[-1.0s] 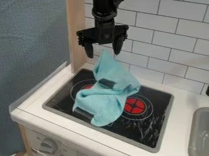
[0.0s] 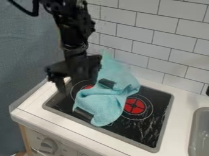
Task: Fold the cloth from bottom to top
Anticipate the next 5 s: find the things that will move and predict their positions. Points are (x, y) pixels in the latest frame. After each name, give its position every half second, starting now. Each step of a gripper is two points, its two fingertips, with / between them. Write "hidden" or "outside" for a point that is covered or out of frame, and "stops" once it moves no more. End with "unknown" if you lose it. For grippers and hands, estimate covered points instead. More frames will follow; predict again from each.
light blue cloth: (106, 91) (106, 91) (106, 91) (107, 91) (108, 90) (109, 90) (105, 90) (104, 88) (108, 83) (110, 83) (111, 84)
black robot gripper: (63, 93)/(93, 84) (56, 110)/(83, 103) (55, 118)/(81, 112) (64, 116)/(83, 112) (73, 115)/(86, 113) (82, 114)/(88, 113) (78, 118)/(83, 117) (80, 107)/(85, 105) (92, 87)/(97, 85) (101, 80)/(106, 79) (105, 81)/(110, 80)

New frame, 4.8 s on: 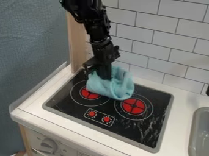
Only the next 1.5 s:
black robot gripper: (105, 80)/(109, 79) (106, 82)/(112, 80) (102, 82)/(114, 77) (98, 81)/(116, 74)

